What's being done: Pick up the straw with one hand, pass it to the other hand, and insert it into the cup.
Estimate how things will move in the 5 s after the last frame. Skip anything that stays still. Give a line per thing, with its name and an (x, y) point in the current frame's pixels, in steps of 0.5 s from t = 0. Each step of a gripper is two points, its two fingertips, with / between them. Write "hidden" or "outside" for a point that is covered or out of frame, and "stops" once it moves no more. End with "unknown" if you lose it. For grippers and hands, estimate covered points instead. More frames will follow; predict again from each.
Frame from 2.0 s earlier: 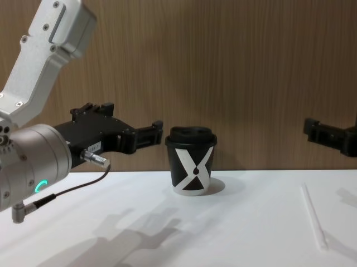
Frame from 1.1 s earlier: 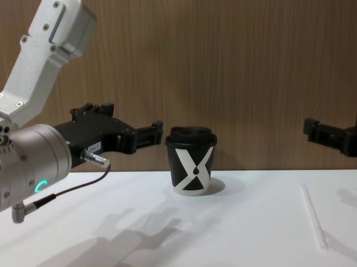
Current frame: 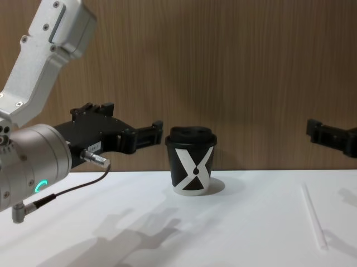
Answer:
right gripper: (310, 128)/(356, 122) (311, 141)/(356, 132) (297, 154)/(340, 142) (292, 164)/(334, 156) (288, 173)/(329, 168) (284, 183)/(326, 179) (285, 190)/(327, 186) (286, 195)/(328, 191) (286, 197)/(329, 193) (288, 199)/(327, 194) (291, 200)/(325, 195)

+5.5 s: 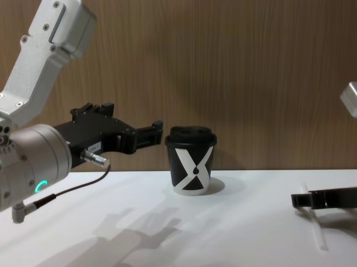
white straw: (314, 216) (320, 216) (323, 211) (324, 207) (325, 175) (330, 131) (334, 86) (340, 42) (345, 11) (338, 9) (334, 10)
right gripper: (294, 201)/(323, 196) (305, 201)/(315, 199) (309, 201)/(313, 199) (310, 195)/(314, 193) (312, 168)/(316, 165) (316, 116)/(320, 112) (319, 63)/(324, 58) (322, 21)/(328, 16) outside outside outside

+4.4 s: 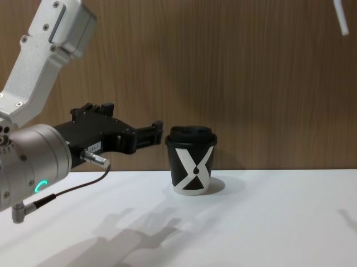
white straw: (339, 8) (334, 10) stops
left gripper: (160, 132)/(110, 111) (160, 132)/(110, 111) (160, 132)/(110, 111) (170, 109)/(120, 91) (192, 47)/(143, 41) (206, 0)/(157, 0) outside outside outside outside outside

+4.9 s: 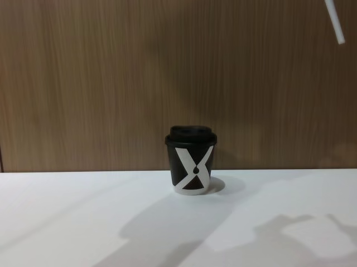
white straw: (332, 11) (332, 11) (332, 11) (332, 11) (329, 12) (324, 12) (324, 12) (300, 14) (257, 14) (235, 17) (218, 23)

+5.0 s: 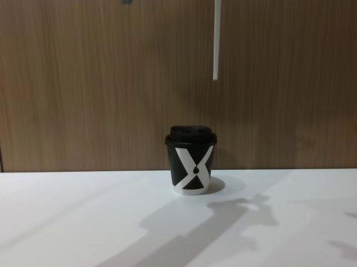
white straw: (218, 23) (218, 32) (206, 40) (204, 43) (203, 47) (206, 55) (209, 63) (209, 67) (210, 95) (209, 120) (209, 123)
left gripper: outside outside outside outside (211, 11)/(204, 11) (214, 22)/(207, 22) (217, 32)/(210, 32) (218, 37)/(211, 37) (221, 41)/(210, 41) (232, 40)/(198, 42) (238, 40)/(185, 43)

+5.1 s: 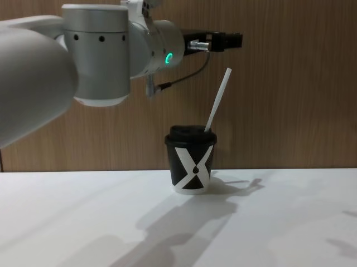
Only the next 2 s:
left gripper: (239, 41)/(183, 43) (230, 34)/(182, 31) (229, 22)/(181, 18) (229, 23)/(182, 21) (224, 31)/(182, 30)
right gripper: outside outside outside (273, 0)/(310, 0) (265, 0)/(302, 0)

